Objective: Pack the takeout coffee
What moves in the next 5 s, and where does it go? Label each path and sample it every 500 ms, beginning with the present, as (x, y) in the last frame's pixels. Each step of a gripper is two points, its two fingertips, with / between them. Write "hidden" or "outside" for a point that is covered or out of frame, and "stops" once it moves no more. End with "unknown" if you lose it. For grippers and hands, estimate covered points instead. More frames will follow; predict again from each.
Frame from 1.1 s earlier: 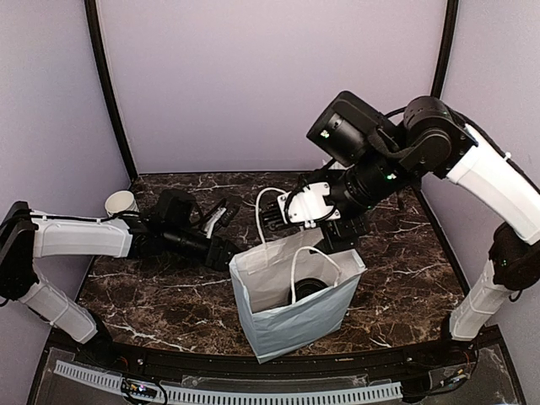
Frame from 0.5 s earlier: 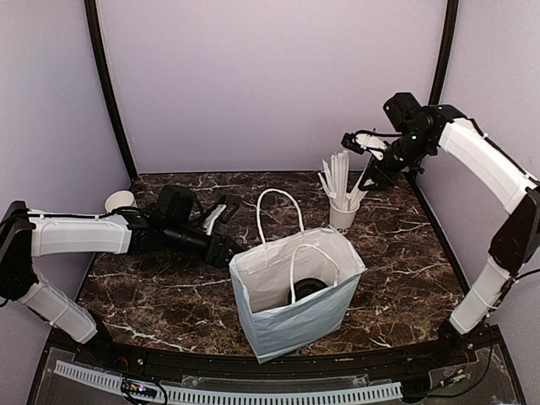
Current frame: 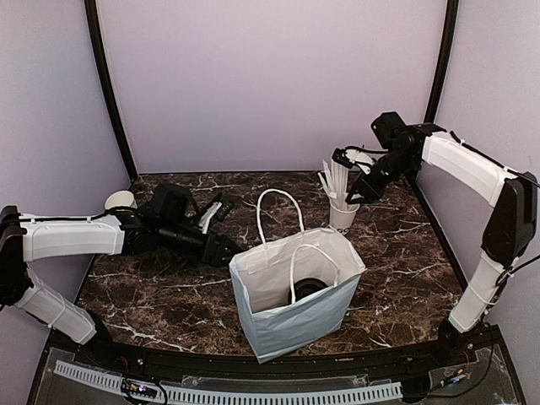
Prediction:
white paper-wrapped straw: (344, 189) (344, 189) (344, 189) (344, 189) (344, 189) (348, 154) (341, 150) (340, 202) (344, 194) (364, 215) (315, 237)
robot's left gripper: (236, 252)/(247, 257) (236, 253)/(247, 258) (236, 253)/(247, 258) (236, 254)/(247, 259) (236, 257)/(247, 262) (239, 248)/(252, 252) (236, 237)/(250, 241) (218, 227)/(233, 231) (215, 230)/(229, 234) (215, 230)/(229, 235) (207, 226)/(222, 232)
robot's right gripper: (348, 202)/(354, 192) (341, 196)/(342, 196) (340, 185)/(346, 176) (334, 201)/(340, 190) (340, 186)/(341, 186) (359, 128)/(359, 128) (372, 111)/(372, 111) (376, 184)/(376, 184) (375, 144)/(375, 144) (397, 175)/(396, 174) (315, 224)/(305, 184)

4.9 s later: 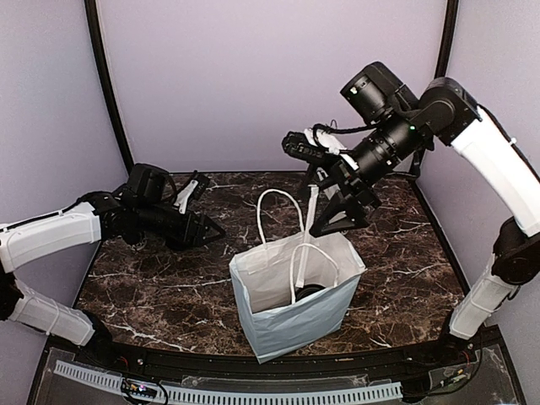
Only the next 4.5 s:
white paper-wrapped straw: (307, 237) (377, 233) (370, 243) (361, 253) (355, 256) (358, 258) (384, 185) (330, 193) (284, 252) (257, 305)
robot's left gripper: (209, 228)/(224, 234) (207, 223)/(222, 230) (204, 217)/(219, 225) (195, 219)/(209, 229) (189, 223)/(203, 232) (188, 222)/(203, 232) (187, 222)/(201, 231) (189, 222)/(204, 230) (188, 220)/(203, 227) (182, 219)/(198, 227)
robot's right gripper: (314, 231)/(302, 194) (396, 147)/(412, 126) (407, 192)/(414, 179) (391, 246)/(391, 236) (383, 252)/(382, 244) (393, 257)/(393, 257) (395, 197)/(395, 196) (340, 201)/(340, 200) (299, 254)/(284, 236) (330, 159)/(328, 142)

